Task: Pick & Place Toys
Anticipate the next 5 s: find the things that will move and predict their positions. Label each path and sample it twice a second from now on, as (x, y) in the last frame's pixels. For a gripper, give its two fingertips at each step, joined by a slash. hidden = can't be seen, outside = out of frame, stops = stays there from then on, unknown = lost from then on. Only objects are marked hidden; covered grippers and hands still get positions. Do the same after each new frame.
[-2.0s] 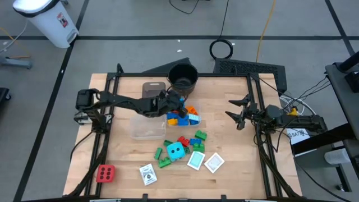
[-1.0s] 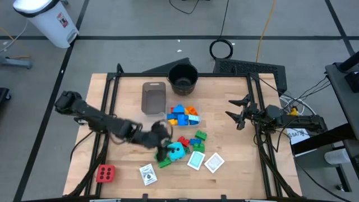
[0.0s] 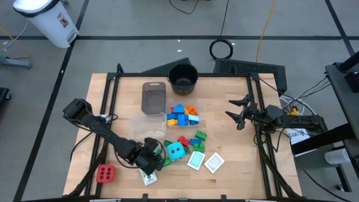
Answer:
thin green brick: (158, 153) (160, 152) (162, 151) hidden hidden hidden (165, 144) (172, 122) (176, 110) (176, 112) hidden
robot's left gripper: (157, 154)/(163, 158) (155, 156)/(161, 161) (157, 154)/(163, 159) (159, 149)/(166, 153) (156, 152)/(162, 156) (157, 153)/(161, 156) (160, 154)/(163, 157) (173, 125)/(176, 127) (174, 113)/(178, 115) (173, 114)/(177, 117) (174, 114)/(180, 120)

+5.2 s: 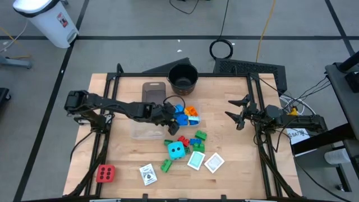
wide green brick: (166, 166) (166, 166) hidden (159, 154) (160, 154) (160, 152) (160, 152) (161, 149) (163, 145) (153, 155) (152, 157)
small dark green block: (168, 143) (168, 143) (168, 143) (168, 143) (168, 143) (168, 143) (168, 143) (168, 143) (168, 143) hidden (173, 136)
robot's left gripper: (174, 117)/(180, 124) (173, 154)/(174, 164) (171, 170)/(171, 180) (162, 170)/(163, 177) (161, 161)/(164, 165) (156, 153)/(163, 158) (154, 153)/(162, 158) (156, 154)/(161, 157) (164, 150)/(167, 153) (180, 124)/(180, 124) (174, 153)/(174, 162)

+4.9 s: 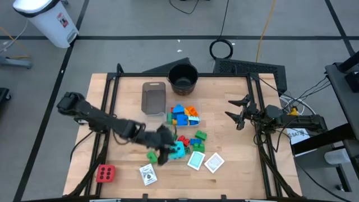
wide green brick: (152, 157) hidden hidden hidden hidden hidden hidden hidden hidden (186, 122) (195, 113)
robot's left gripper: (178, 146)/(178, 152) (157, 155)/(155, 166) (158, 151)/(156, 158) (160, 150)/(159, 157) (151, 149)/(150, 156) (154, 147)/(152, 156) (155, 149)/(153, 157) (155, 150)/(154, 157) (166, 151)/(165, 158) (187, 116)/(188, 124) (193, 106)/(196, 115)

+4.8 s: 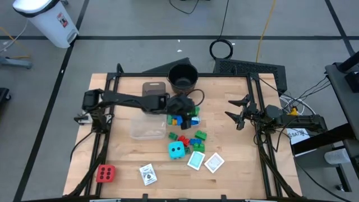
robot's left gripper: (196, 108)/(197, 115) (192, 102)/(195, 115) (165, 89)/(168, 103) (140, 96)/(141, 112) (147, 106)/(147, 119) stops
robot's right gripper: (225, 112)/(228, 103) (225, 112)/(228, 103) (225, 112)/(228, 103) (225, 112)/(228, 103) (225, 112)/(228, 103) (226, 112)/(228, 103) (228, 109)/(230, 101) (226, 108)/(227, 103) (210, 135)/(210, 126) (201, 140)/(202, 131) (200, 138)/(201, 131)

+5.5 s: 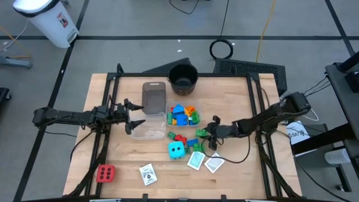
green rectangular brick: (201, 133) (197, 122) (192, 115) stops
green stepped brick: (199, 148) (199, 148) (199, 148) (199, 148) (199, 148) (199, 148) (198, 146) (197, 145) (196, 144) (190, 138) (187, 128)
robot's right gripper: (200, 136)/(201, 131) (195, 124)/(196, 119) (189, 114)/(190, 109) (188, 118)/(190, 109) (198, 147)/(196, 136) (203, 149)/(204, 139) (198, 150)/(199, 142) (199, 147)/(199, 144) (198, 147)/(198, 144) (194, 140)/(194, 136) (184, 124)/(185, 119)

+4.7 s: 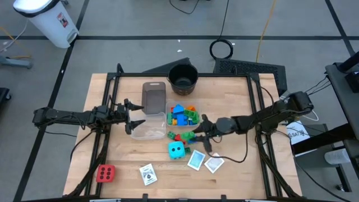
green stepped brick: (187, 136) (186, 125) (187, 121) stops
blue brick: (192, 140) (192, 140) (192, 140) (192, 140) (192, 140) (193, 140) (197, 139) (199, 137) (199, 131) (199, 123) (199, 117)
robot's left gripper: (144, 108)/(146, 120) (144, 108)/(146, 120) (144, 108)/(146, 120) (144, 108)/(146, 120) (144, 108)/(146, 120) (144, 108)/(146, 120) (144, 107)/(145, 119) (137, 98)/(136, 109) (141, 100)/(139, 109) (157, 107)/(159, 112) (187, 111)/(191, 120)
robot's right gripper: (190, 137)/(189, 133) (185, 120)/(186, 115) (186, 129)/(186, 117) (192, 144)/(190, 133) (195, 143)/(194, 134) (195, 142)/(194, 138) (200, 141)/(199, 136) (200, 137)/(200, 132) (202, 135)/(202, 131) (201, 123)/(201, 119) (201, 118)/(202, 114)

